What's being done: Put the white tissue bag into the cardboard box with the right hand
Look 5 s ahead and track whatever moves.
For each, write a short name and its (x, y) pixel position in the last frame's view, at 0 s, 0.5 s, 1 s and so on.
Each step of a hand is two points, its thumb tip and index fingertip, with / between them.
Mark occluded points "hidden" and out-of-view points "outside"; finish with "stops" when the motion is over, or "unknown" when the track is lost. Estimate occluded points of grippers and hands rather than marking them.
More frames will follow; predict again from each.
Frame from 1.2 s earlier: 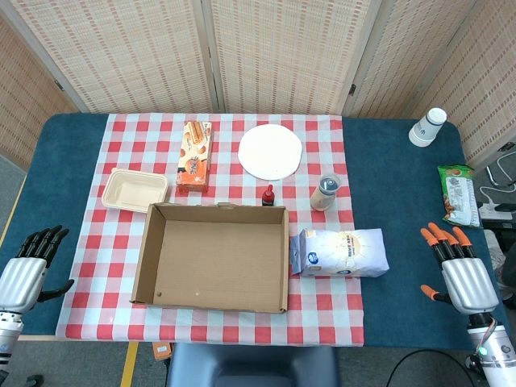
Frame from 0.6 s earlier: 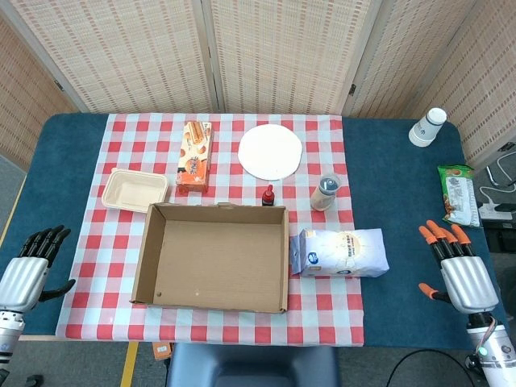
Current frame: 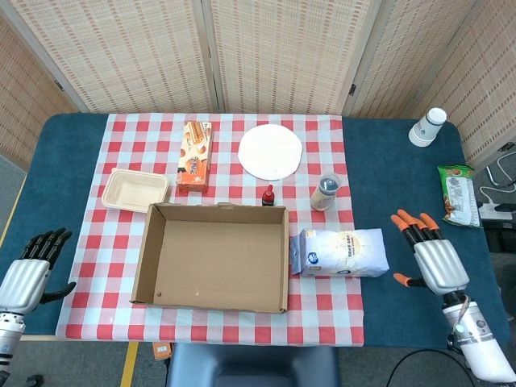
white tissue bag: (339, 253) (339, 253) (339, 253) (338, 254) (339, 254) (341, 253) (323, 237) (262, 239) (222, 245) (216, 249) (218, 249)
right robot hand: (395, 275)/(393, 217) (361, 275)/(352, 218) (349, 273)/(337, 218) (342, 272)/(329, 219) (343, 270)/(331, 225) (345, 268)/(335, 231) (329, 260)/(313, 218) (267, 260)/(247, 221) (226, 264)/(205, 228) (219, 266)/(193, 220) (285, 260)/(266, 204)

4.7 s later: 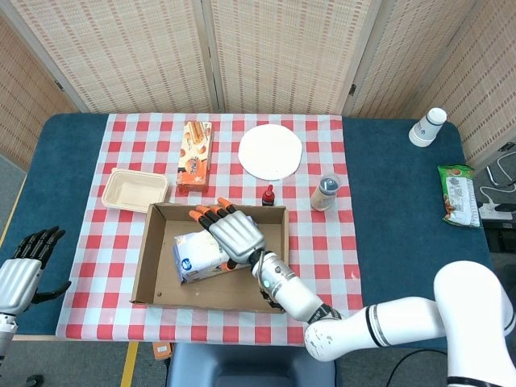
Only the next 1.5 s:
right robot hand: (220, 266)/(190, 213) (329, 256)/(317, 198) (410, 265)/(411, 205) (435, 286)/(438, 229)

